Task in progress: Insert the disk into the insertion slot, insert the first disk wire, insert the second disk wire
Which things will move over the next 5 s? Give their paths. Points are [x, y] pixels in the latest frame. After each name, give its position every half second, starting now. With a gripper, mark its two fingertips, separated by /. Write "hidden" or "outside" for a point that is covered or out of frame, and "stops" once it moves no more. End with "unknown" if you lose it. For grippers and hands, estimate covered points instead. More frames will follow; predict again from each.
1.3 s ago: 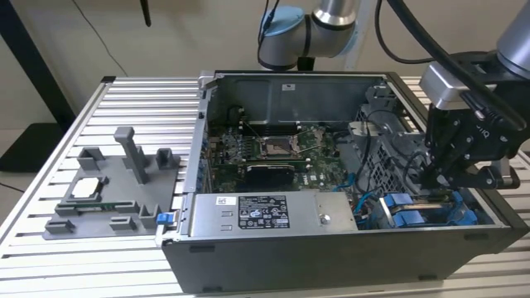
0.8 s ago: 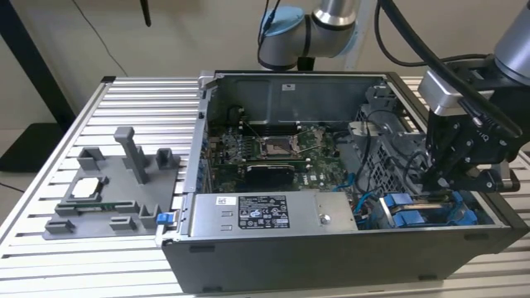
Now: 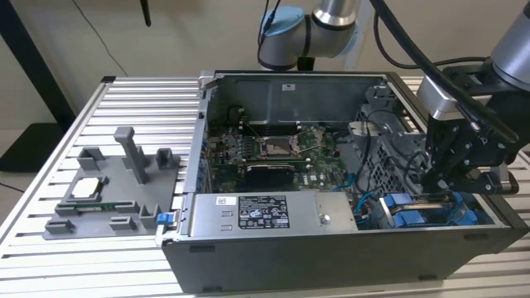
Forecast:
gripper: [430, 187]/[430, 187] [430, 189]/[430, 189] [429, 191]/[429, 191] [428, 191]/[428, 191] [428, 190]/[428, 190] [428, 190]/[428, 190] [427, 193]/[427, 193] [419, 161]/[449, 213] [426, 150]/[459, 203] [434, 138]/[469, 191] [439, 129]/[477, 183]

